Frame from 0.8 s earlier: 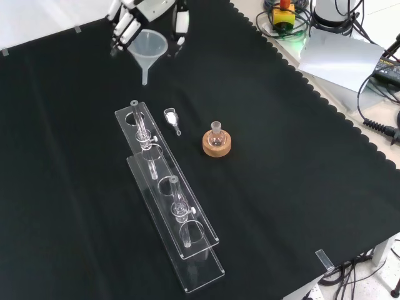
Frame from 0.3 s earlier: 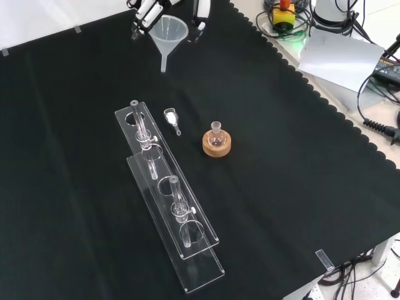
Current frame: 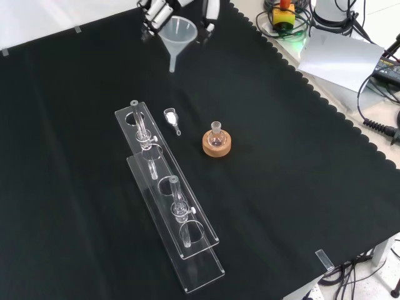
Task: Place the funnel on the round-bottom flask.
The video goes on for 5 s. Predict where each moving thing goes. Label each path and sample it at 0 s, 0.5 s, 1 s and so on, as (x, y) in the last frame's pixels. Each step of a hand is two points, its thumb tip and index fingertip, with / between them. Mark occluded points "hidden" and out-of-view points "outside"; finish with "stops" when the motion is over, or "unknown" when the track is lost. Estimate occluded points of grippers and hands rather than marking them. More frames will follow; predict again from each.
translucent plastic funnel: (177, 38) (204, 57) (211, 69) (215, 78) (217, 86) (219, 95) (219, 99) (219, 100) (219, 102) stops
white five-fingered robot hand: (201, 41)/(146, 39) (227, 58)/(176, 61) (234, 70)/(184, 74) (237, 79)/(189, 85) (239, 87)/(191, 94) (241, 95)/(193, 104) (241, 99)/(193, 108) (240, 100)/(193, 110) (240, 102)/(193, 111) stops

